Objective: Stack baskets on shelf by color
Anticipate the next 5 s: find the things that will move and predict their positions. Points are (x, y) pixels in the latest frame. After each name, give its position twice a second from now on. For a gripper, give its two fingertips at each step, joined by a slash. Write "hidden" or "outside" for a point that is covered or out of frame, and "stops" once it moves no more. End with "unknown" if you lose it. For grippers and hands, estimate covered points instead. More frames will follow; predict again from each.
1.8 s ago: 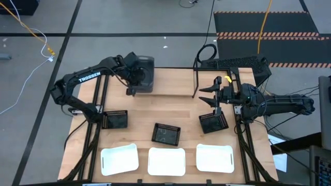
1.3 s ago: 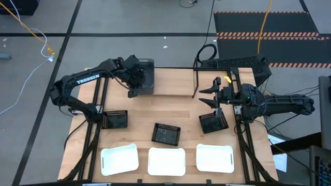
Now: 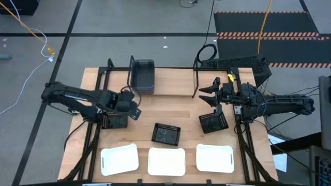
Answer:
black mesh basket: (115, 119) (115, 120) (115, 120) (114, 118) (119, 120) (122, 121) (123, 121) (122, 121) (120, 121) (124, 106) (153, 64)
robot's left gripper: (131, 106)/(135, 109) (122, 116)/(126, 118) (125, 115)/(130, 117) (126, 115)/(128, 116) (128, 118)/(129, 119) (140, 111)/(140, 111) (140, 119)/(144, 123) (134, 118)/(139, 123) (135, 125)/(135, 125) (132, 113)/(132, 113) (163, 75)/(163, 75)

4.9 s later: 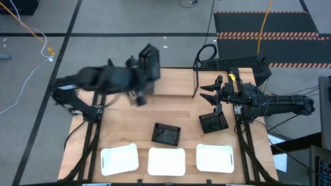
black mesh basket: (149, 63) (168, 67) (165, 72) (162, 77) (161, 81) stops
robot's left gripper: (156, 79)/(156, 79) (174, 79)/(174, 79) (172, 85)/(172, 85) (168, 89)/(168, 90) (165, 90)/(165, 91) (160, 88)/(160, 90) (157, 126)/(156, 127) (155, 132)/(153, 133) (158, 125)/(154, 128) (160, 125)/(154, 127) (159, 131)/(156, 132)

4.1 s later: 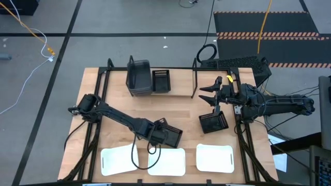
black mesh basket: (168, 135) (170, 132) (172, 130) (174, 119) (172, 83) (163, 74) (161, 79) stops
robot's left gripper: (159, 126)/(153, 128) (161, 127)/(154, 128) (159, 132)/(158, 132) (167, 132)/(167, 133) (170, 88)/(170, 89) (165, 83)/(165, 84) (162, 87)/(162, 88) (162, 86)/(163, 91) (192, 98)/(190, 104) (203, 117)/(199, 122) (203, 121)/(200, 126)
robot's right gripper: (199, 95)/(200, 89) (199, 95)/(200, 89) (199, 95)/(200, 89) (200, 95)/(200, 89) (200, 94)/(200, 88) (200, 95)/(200, 88) (200, 94)/(200, 88) (200, 95)/(200, 88) (206, 93)/(207, 87) (214, 92)/(215, 86) (213, 90)/(215, 84)

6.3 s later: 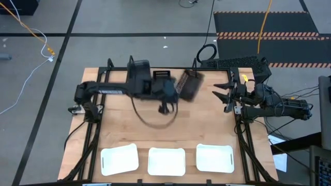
black mesh basket: (189, 85) (179, 84) (168, 83) (161, 82) (161, 82) (161, 82) (163, 83) stops
robot's left gripper: (178, 95)/(178, 96) (158, 85)/(159, 86) (156, 90)/(156, 92) (156, 87)/(156, 92) (150, 80)/(151, 85) (149, 84)/(150, 89) (150, 90)/(150, 92) (147, 88)/(147, 89) (147, 83)/(147, 85) (163, 86)/(163, 89) (177, 101)/(177, 102)

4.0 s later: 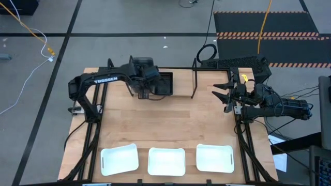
robot's left gripper: (147, 83)/(147, 85) (163, 86)/(163, 89) (177, 101)/(177, 102) (172, 94)/(172, 95) (170, 91)/(170, 92) (145, 120)/(146, 121) (134, 144)/(139, 146) (142, 150)/(148, 149) (143, 155)/(149, 155) (132, 153)/(138, 153) (133, 152)/(140, 152)
robot's right gripper: (212, 92)/(213, 86) (212, 91)/(213, 85) (212, 92)/(213, 86) (212, 91)/(213, 85) (212, 91)/(213, 85) (211, 92)/(212, 86) (208, 90)/(210, 85) (203, 88)/(204, 82) (201, 88)/(202, 82) (192, 90)/(194, 84) (195, 89)/(197, 83)

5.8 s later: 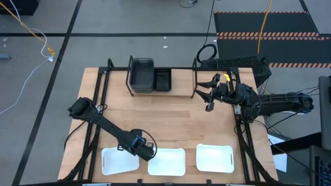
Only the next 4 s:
white plastic basket: (121, 159) (128, 148) (148, 118) (171, 84) (184, 66) (181, 71) (180, 74) (182, 75) (184, 77)
robot's left gripper: (137, 148)/(139, 149) (144, 148)/(144, 148) (167, 114)/(167, 114) (188, 77)/(188, 77) (188, 82)/(188, 82) (186, 84)/(186, 85) (185, 86)/(185, 87) (186, 85)/(187, 86) (186, 83)/(187, 87)
robot's right gripper: (195, 89)/(197, 83) (196, 89)/(197, 83) (200, 89)/(202, 83) (203, 89)/(205, 83) stops

